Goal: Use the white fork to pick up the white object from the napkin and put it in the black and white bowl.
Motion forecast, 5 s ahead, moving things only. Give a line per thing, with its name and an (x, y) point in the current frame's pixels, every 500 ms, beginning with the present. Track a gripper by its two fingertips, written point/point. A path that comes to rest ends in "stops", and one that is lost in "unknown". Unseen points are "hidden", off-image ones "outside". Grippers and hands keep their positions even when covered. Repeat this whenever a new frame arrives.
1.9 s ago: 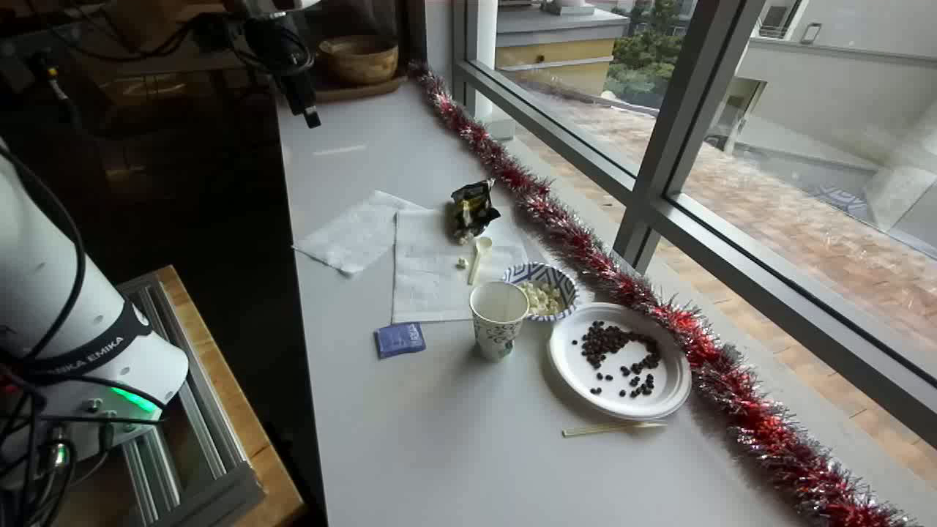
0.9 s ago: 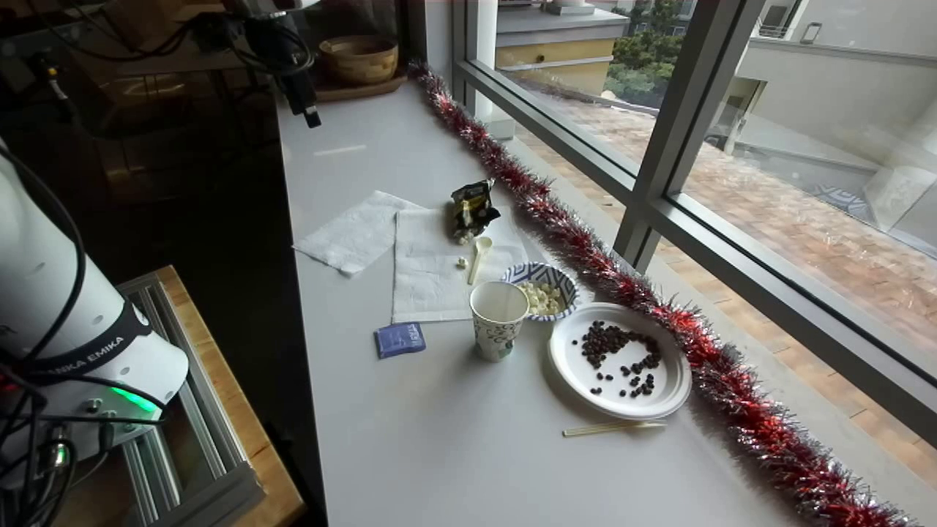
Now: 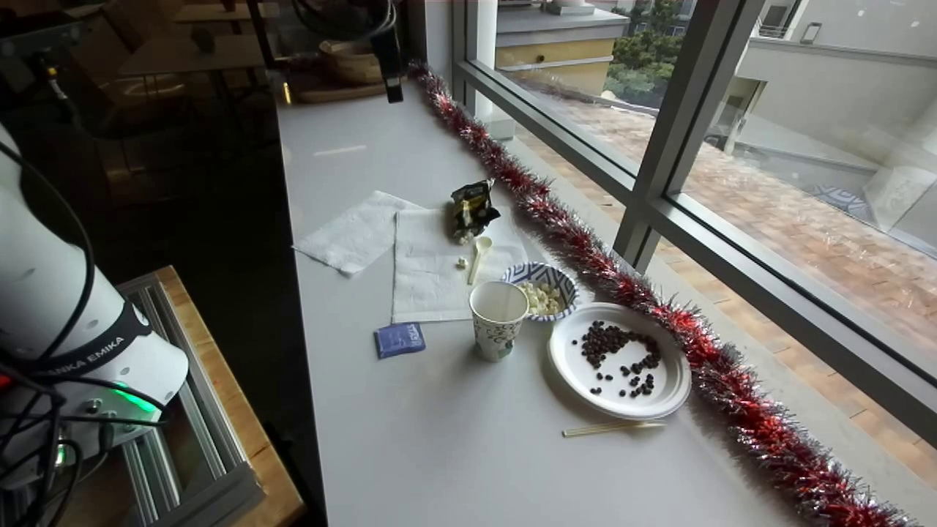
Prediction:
gripper: (399, 101)/(393, 80) (459, 142)/(445, 112) (545, 223)/(527, 180) (575, 288)/(556, 241) (583, 312)/(564, 263) (632, 398)/(603, 337) (633, 447)/(603, 384) (627, 457)/(601, 396) (622, 480)/(601, 417) (613, 479)/(590, 418) (612, 482)/(589, 422)

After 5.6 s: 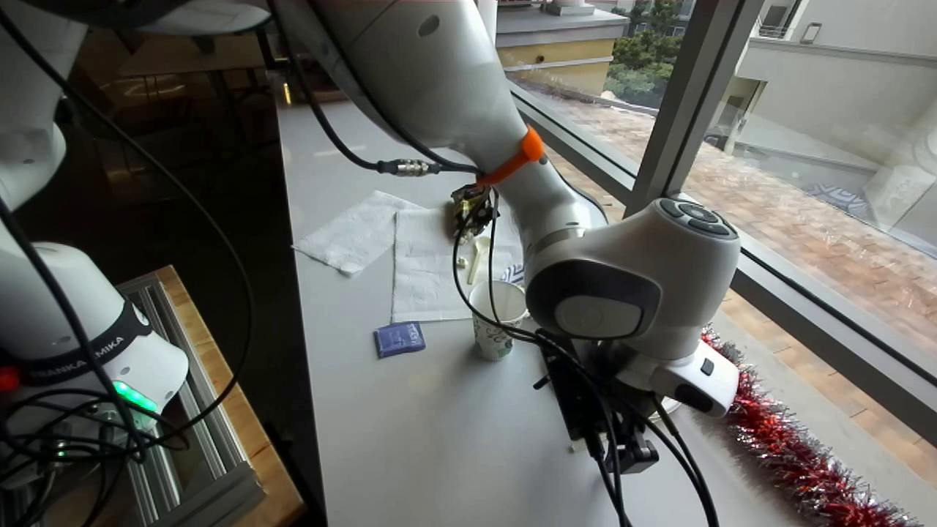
white plastic fork: (618, 438) (622, 446) (623, 446) (624, 446) (623, 446) (622, 445) (622, 445) (608, 443) (558, 398) (499, 342) (447, 293)
gripper: (610, 472)/(595, 435) (608, 462)/(601, 449) (615, 475)/(598, 449) (615, 474)/(597, 450) (606, 461)/(598, 451) (611, 469)/(596, 450) (606, 462)/(601, 455) (589, 457)/(584, 449) (546, 465)/(543, 457) (486, 396)/(483, 390) (425, 283)/(420, 281)

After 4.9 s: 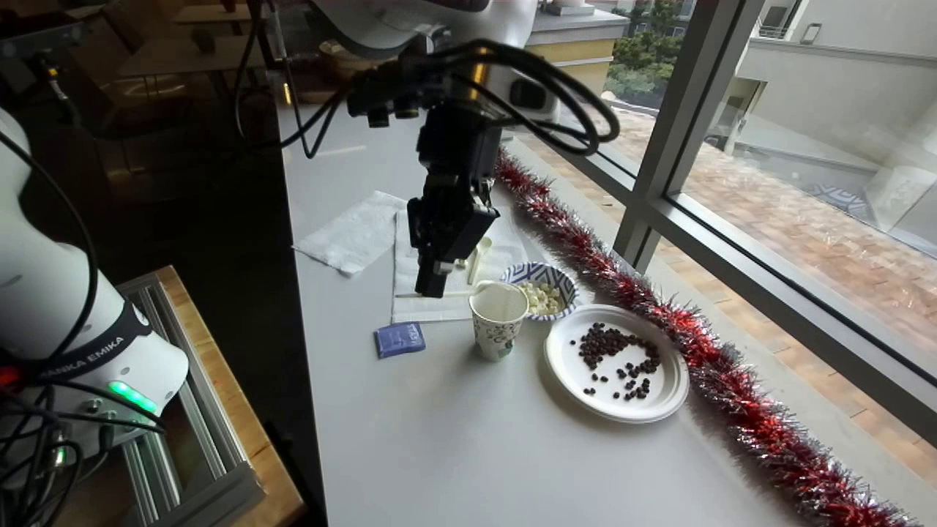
white plastic fork: (448, 294) (439, 284) (429, 271) (426, 259) (427, 249) (437, 249) (442, 248) (448, 248) (455, 253) stops
gripper: (435, 296)/(430, 294) (420, 281)/(416, 280) (416, 271)/(410, 270) (408, 259)/(401, 258) (431, 250)/(424, 249) (441, 252)/(434, 252) (447, 251)/(441, 251) (453, 254)/(447, 253) (460, 259)/(454, 259) stops

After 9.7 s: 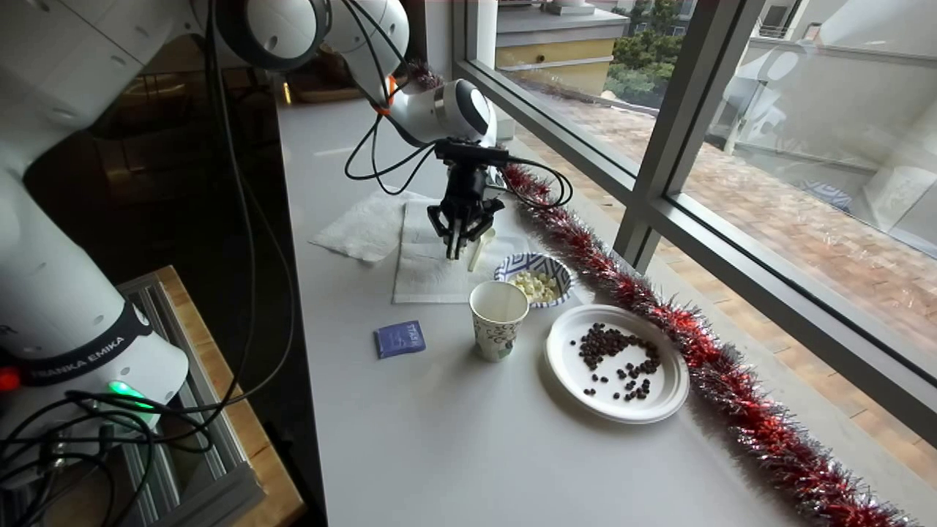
white plastic fork: (455, 252) (448, 227) (443, 213) (454, 217) (457, 223) (472, 231) (477, 243) (476, 255) (474, 259) (480, 265) (489, 274)
gripper: (457, 256)/(452, 256) (450, 230)/(444, 229) (438, 212)/(432, 211) (444, 216)/(438, 214) (445, 225)/(440, 223) (457, 232)/(453, 230) (460, 243)/(456, 241) (457, 252)/(454, 250) (454, 256)/(451, 254) (461, 264)/(458, 262) (467, 273)/(463, 270)

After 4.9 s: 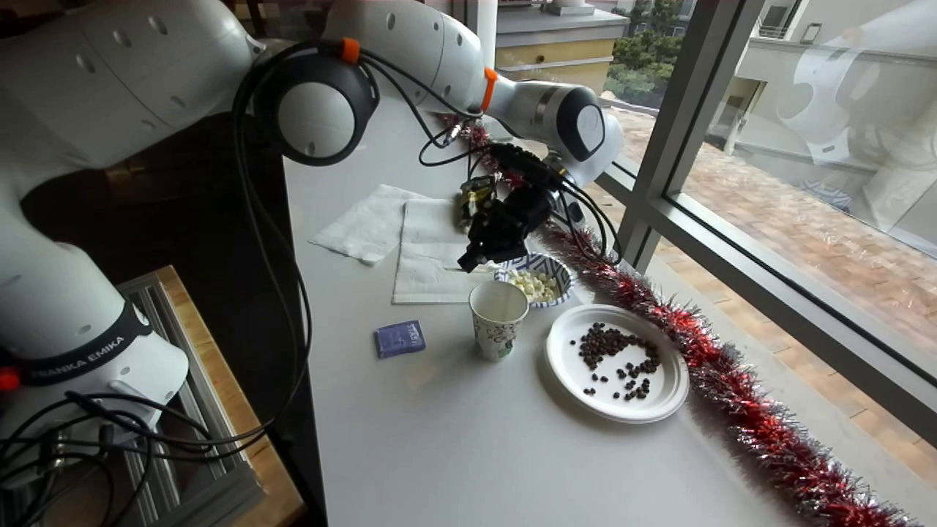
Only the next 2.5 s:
white plastic fork: (486, 272) (497, 279) (480, 287) (467, 293) stops
gripper: (465, 271)/(462, 268) (476, 281)/(473, 278) (482, 284)/(476, 279) (489, 272)/(467, 254) (519, 221)/(479, 206) (559, 153)/(514, 149)

